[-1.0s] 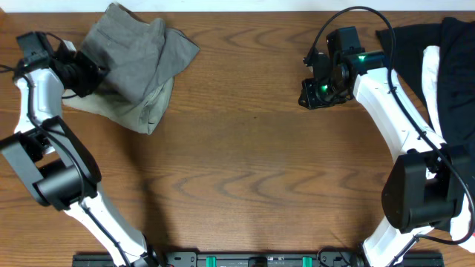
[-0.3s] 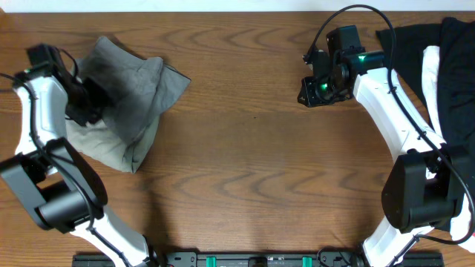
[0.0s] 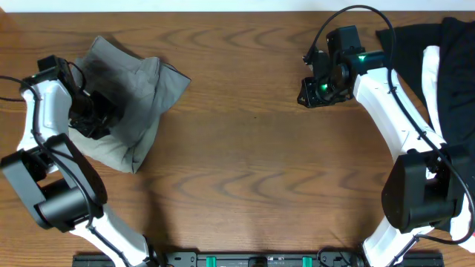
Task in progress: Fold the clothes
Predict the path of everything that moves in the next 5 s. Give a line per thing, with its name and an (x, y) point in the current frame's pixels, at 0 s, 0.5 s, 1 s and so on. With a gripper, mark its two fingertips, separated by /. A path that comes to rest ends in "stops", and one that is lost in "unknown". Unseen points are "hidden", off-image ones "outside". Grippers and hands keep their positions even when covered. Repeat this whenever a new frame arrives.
robot's left gripper: (111, 131)/(123, 116) (94, 96)/(115, 82) (140, 72)/(182, 82) (135, 73)/(177, 83) (134, 73)/(177, 83) (134, 73)/(177, 83) (134, 73)/(177, 83) (134, 73)/(177, 83) (134, 73)/(177, 83) (133, 73)/(176, 83) (103, 94)/(152, 98)
robot's right gripper: (299, 100)/(305, 99) (300, 96)/(308, 95) (356, 42)/(392, 45) (364, 37)/(408, 39) (369, 72)/(415, 74) (373, 146)/(421, 149) (357, 158)/(399, 161) (352, 154)/(392, 156) stops

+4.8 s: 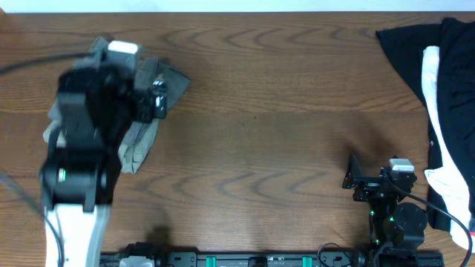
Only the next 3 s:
robot's left gripper: (113, 70)/(161, 78) (106, 124)/(153, 126) (111, 147)/(157, 149) (127, 150)/(167, 152) stops

